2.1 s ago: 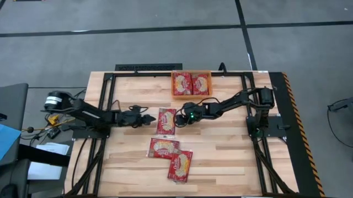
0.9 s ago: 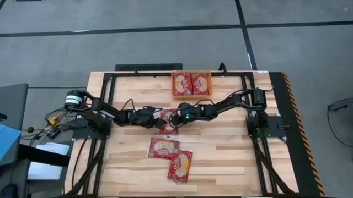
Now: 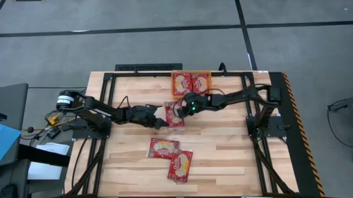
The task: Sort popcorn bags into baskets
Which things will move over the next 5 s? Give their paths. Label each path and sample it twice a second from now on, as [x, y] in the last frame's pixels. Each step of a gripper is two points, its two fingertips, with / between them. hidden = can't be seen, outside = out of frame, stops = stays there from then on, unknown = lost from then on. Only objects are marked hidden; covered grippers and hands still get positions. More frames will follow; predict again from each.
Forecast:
red popcorn bag: [175, 115] [187, 99] [199, 82] stops
red popcorn bag: [164, 148] [164, 148] [164, 148] [164, 148] [164, 148] [164, 148] [164, 148] [169, 148] [175, 148] [176, 140] [176, 140]
red popcorn bag: [180, 166] [180, 166] [180, 166] [180, 166] [180, 166] [180, 166] [180, 166] [184, 167] [188, 169] stops
robot's left gripper: [166, 123]/[170, 124] [166, 120]/[170, 121] [166, 118]/[169, 119] [165, 118]/[169, 118] [165, 120]/[169, 121] [159, 151]/[160, 156] [155, 153]/[156, 155] [151, 150]/[151, 150] [160, 145]/[160, 145] [176, 117]/[176, 117] [167, 139]/[167, 140]
robot's right gripper: [178, 114]/[178, 114] [199, 84]/[200, 83] [205, 78]/[205, 78] [202, 81]/[203, 81] [206, 75]/[211, 74] [210, 79]/[214, 77] [207, 84]/[210, 82] [205, 84]/[208, 82] [205, 84]/[208, 82] [204, 91]/[207, 88] [203, 103]/[205, 100]

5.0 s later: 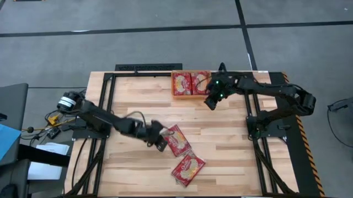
red popcorn bag: [176, 140] [178, 141] [179, 141] [181, 137] [181, 134] [180, 122] [183, 94] [185, 78] [183, 79] [181, 80] [181, 82]
robot's left gripper: [167, 139]/[167, 140] [176, 144]/[176, 144] [176, 145]/[176, 145] [176, 139]/[176, 139] [176, 137]/[176, 137] [173, 133]/[173, 133] [160, 107]/[160, 107] [161, 110]/[161, 110] stops
robot's right gripper: [203, 103]/[205, 100] [200, 116]/[201, 113] [196, 127]/[198, 123] [187, 137]/[189, 133] [179, 137]/[181, 134] [179, 129]/[180, 129] [185, 86]/[185, 86] [183, 80]/[184, 80] [182, 83]/[183, 83] [182, 82]/[187, 80] [187, 84]/[190, 81]

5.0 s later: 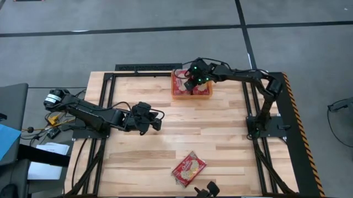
red popcorn bag: [189, 169] [189, 169] [189, 169] [189, 169] [189, 163] [192, 144] [190, 135] [189, 134] [190, 134] [192, 135] [196, 138]
robot's left gripper: [159, 112]/[159, 112] [166, 128]/[168, 130] [189, 158]/[189, 158] [189, 169]/[189, 169] [190, 175]/[190, 175] [198, 150]/[198, 150] [192, 139]/[192, 139] [188, 132]/[188, 132] [183, 131]/[183, 131] [185, 137]/[185, 137] [193, 148]/[193, 148]
robot's right gripper: [187, 84]/[190, 81] [203, 96]/[205, 92] [219, 122]/[220, 120] [226, 140]/[227, 137] [226, 144]/[227, 141] [223, 138]/[225, 136] [218, 140]/[220, 138] [216, 136]/[218, 135] [216, 136]/[218, 135] [214, 140]/[217, 138] [204, 141]/[210, 140]

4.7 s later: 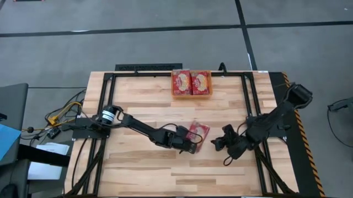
red popcorn bag: [196, 137] [196, 139] [196, 139] [198, 128] [201, 101] [204, 80] [199, 80] stops
robot's left gripper: [188, 142]/[188, 142] [194, 148]/[194, 148] [194, 147]/[194, 147] [191, 142]/[191, 142] [167, 114]/[167, 114] [158, 112]/[158, 112] [155, 112]/[155, 112] [152, 108]/[152, 108] [145, 98]/[145, 98] [149, 97]/[149, 97] [142, 102]/[142, 102]
robot's right gripper: [211, 141]/[216, 139] [199, 140]/[205, 139] [201, 139]/[201, 139] [200, 134]/[200, 134] [206, 97]/[206, 97] [207, 78]/[207, 78] [201, 78]/[202, 78] [204, 72]/[209, 73] [223, 69]/[226, 67] [231, 91]/[230, 87] [232, 106]/[229, 102]

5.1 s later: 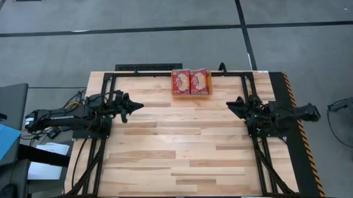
robot's left gripper: [143, 103]/[143, 103] [140, 99]/[140, 99] [141, 105]/[141, 105] [133, 100]/[133, 100] [137, 108]/[137, 108] stops
robot's right gripper: [229, 107]/[227, 103] [231, 106]/[229, 102] [226, 106]/[225, 102] [226, 103]/[225, 99] [226, 104]/[224, 100] [223, 112]/[222, 108] [221, 111]/[220, 107] stops

